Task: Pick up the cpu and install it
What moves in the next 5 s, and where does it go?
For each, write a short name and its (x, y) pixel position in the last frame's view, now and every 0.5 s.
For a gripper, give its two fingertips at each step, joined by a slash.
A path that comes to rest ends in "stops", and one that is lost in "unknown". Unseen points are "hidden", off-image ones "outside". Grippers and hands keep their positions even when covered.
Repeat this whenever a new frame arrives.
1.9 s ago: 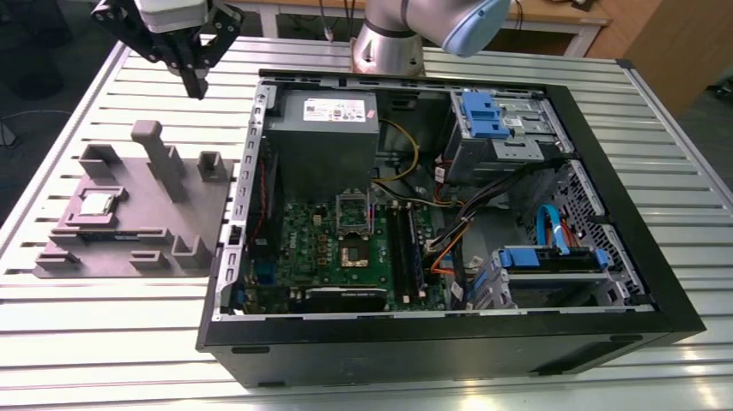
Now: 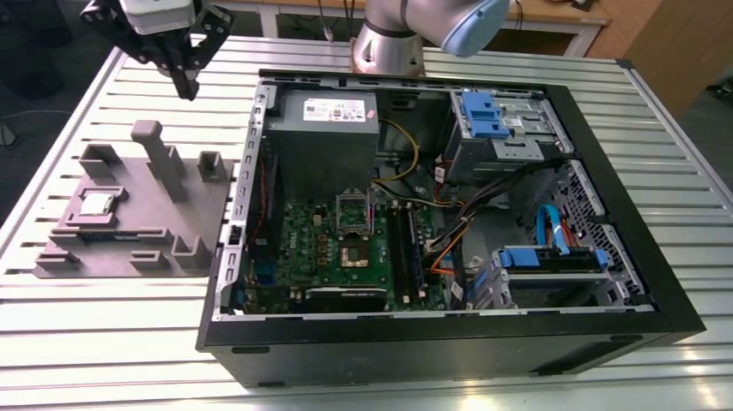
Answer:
gripper: (193, 99)/(193, 99) (189, 99)/(189, 99) (185, 100)/(185, 100) (180, 101)/(180, 101) (170, 101)/(169, 101) (149, 102)/(149, 102) (127, 103)/(127, 103) (105, 104)/(105, 104) (85, 104)/(85, 104) (69, 104)/(69, 104) (56, 104)/(55, 104)

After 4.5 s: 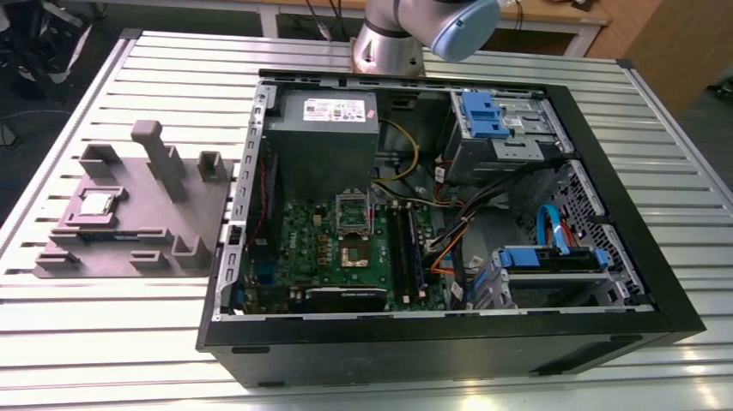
gripper: (69, 104)/(69, 104) (56, 104)/(55, 104) (44, 104)/(44, 104) (30, 104)/(30, 104) (19, 104)/(18, 104) (18, 104)/(18, 104) (18, 104)/(18, 104) (18, 104)/(17, 104) (27, 105)/(8, 103) (35, 105)/outside (42, 104)/outside

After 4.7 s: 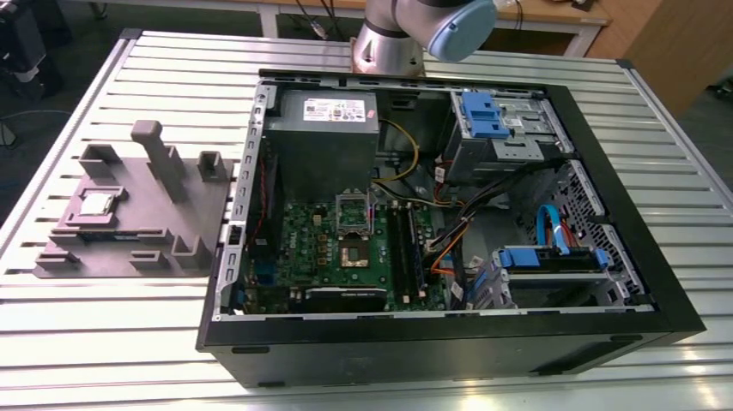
gripper: (39, 104)/outside (43, 104)/outside (47, 109)/outside (53, 115)/outside (59, 119)/(6, 117) (59, 119)/(6, 118) (60, 120)/(6, 118) (62, 120)/(9, 119) (63, 121)/(9, 119) (63, 122)/(11, 120) (66, 126)/(14, 124)

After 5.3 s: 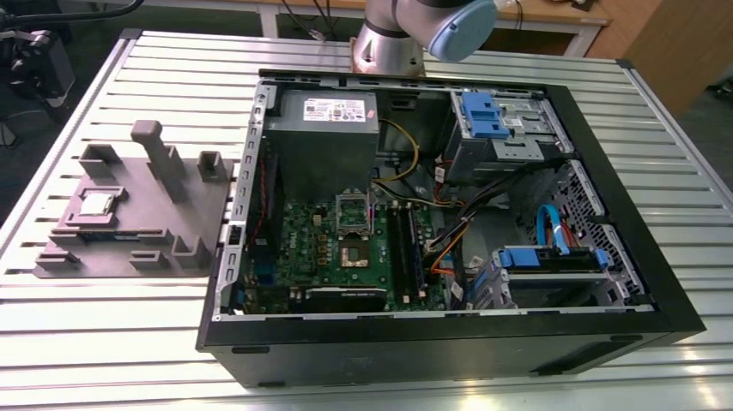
gripper: (66, 126)/(14, 124) (67, 126)/(15, 125) (68, 128)/(15, 127) (69, 131)/(18, 129) (71, 133)/(20, 132) (73, 135)/(21, 133) (73, 135)/(22, 134) (73, 135)/(22, 134) (75, 139)/(24, 138) (78, 146)/(28, 145) (82, 152)/(32, 151)

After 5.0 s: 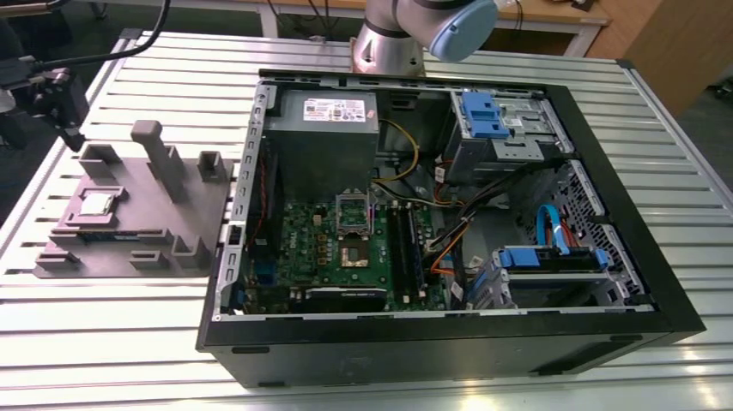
gripper: (82, 152)/(32, 151) (86, 157)/(37, 157) (90, 162)/(42, 162) (93, 166)/(46, 166) (96, 170)/(49, 169) (96, 170)/(49, 170) (96, 170)/(49, 170) (96, 170)/(50, 170) (96, 170)/(50, 170) (99, 173)/(52, 173) (103, 178)/(58, 177)

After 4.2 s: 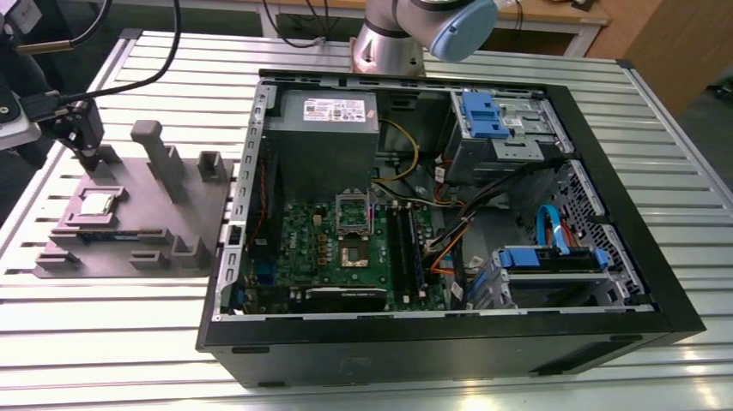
gripper: (97, 171)/(50, 170) (100, 175)/(54, 175) (105, 180)/(60, 179) (109, 184)/(65, 183) (112, 189)/(68, 188) (114, 194)/(71, 193) stops

